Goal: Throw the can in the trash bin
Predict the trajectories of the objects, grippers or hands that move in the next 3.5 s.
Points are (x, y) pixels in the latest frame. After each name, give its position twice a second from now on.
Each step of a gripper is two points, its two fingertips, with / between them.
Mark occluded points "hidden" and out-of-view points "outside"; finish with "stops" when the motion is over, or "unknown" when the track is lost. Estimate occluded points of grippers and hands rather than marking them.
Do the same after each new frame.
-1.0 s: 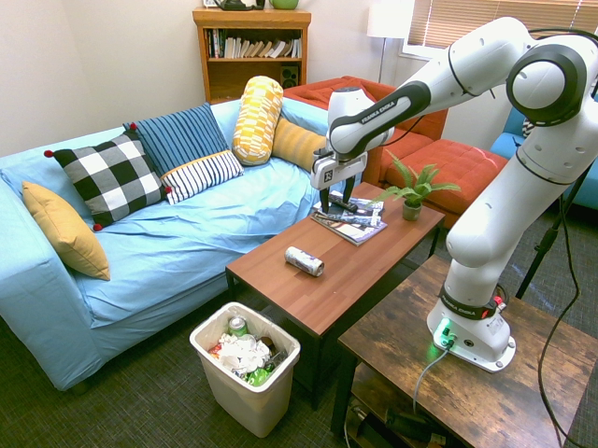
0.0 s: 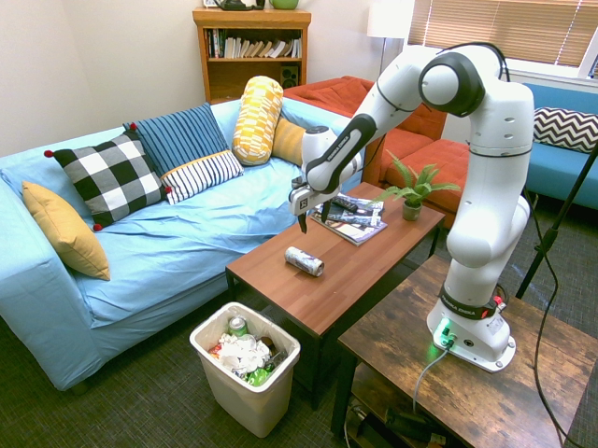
silver drink can: (304, 261) (304, 261) (304, 261) (306, 260) (299, 252) (285, 262) (270, 285) (258, 304)
robot gripper: (305, 233)/(323, 222) (301, 253)/(319, 241) (299, 265)/(315, 253) (302, 266)/(314, 257) (295, 258)/(304, 249) (280, 267)/(288, 258) (264, 292)/(273, 281) (250, 311)/(260, 300)

